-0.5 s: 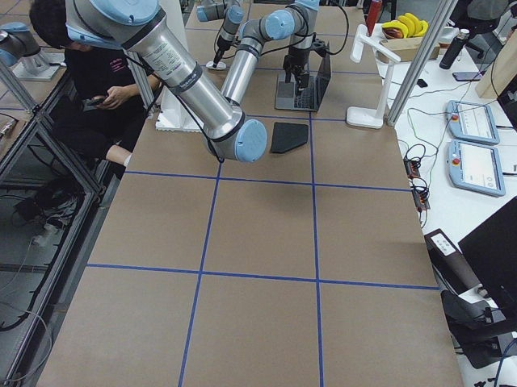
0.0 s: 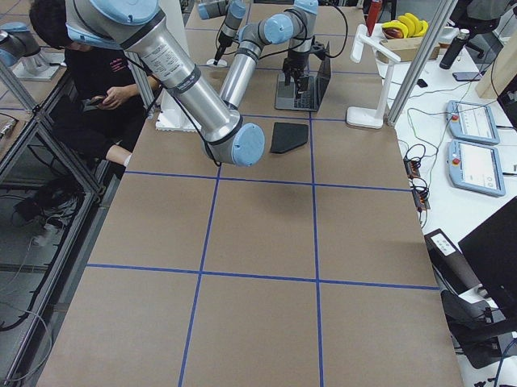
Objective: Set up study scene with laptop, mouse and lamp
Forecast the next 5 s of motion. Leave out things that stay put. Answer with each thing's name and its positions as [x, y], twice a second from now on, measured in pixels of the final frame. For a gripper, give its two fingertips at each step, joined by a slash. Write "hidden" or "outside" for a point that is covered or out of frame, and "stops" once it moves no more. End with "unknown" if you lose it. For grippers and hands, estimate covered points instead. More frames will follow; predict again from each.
white computer mouse: [217, 63] hidden hidden hidden hidden [297, 115] [296, 119] [293, 125] [291, 131] hidden hidden
robot's left gripper: [219, 60]/[216, 64] [235, 65]/[233, 70] [255, 73]/[254, 77] [268, 79]/[267, 84] [279, 92]/[278, 96] [292, 105]/[292, 111] [295, 114]/[295, 120] [290, 118]/[289, 124] [290, 114]/[289, 123] [293, 92]/[290, 101] [299, 61]/[295, 70]
robot's right gripper: [288, 89]/[298, 101] [300, 98]/[311, 110] [303, 105]/[316, 117] [309, 114]/[323, 126] [316, 125]/[329, 138] [317, 129]/[330, 143] [317, 132]/[329, 146] [317, 133]/[329, 147] [318, 132]/[330, 147] [320, 151]/[329, 168] [310, 174]/[313, 196]

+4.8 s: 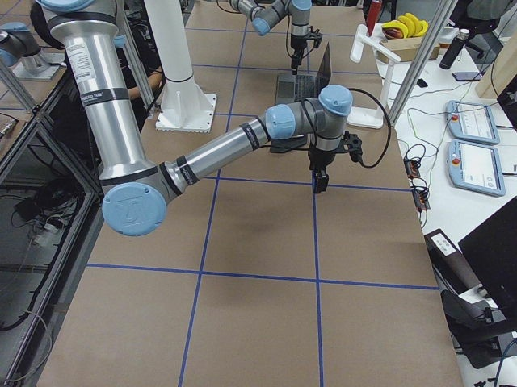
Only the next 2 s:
robot's left gripper: [296, 70]/[292, 79] [307, 38]/[302, 46] [307, 11]/[302, 18] outside/[290, 4] outside/[280, 1]
robot's right gripper: [315, 167]/[320, 188] [301, 189]/[302, 213] [290, 206]/[292, 232] [282, 217]/[285, 243] [282, 216]/[286, 242]

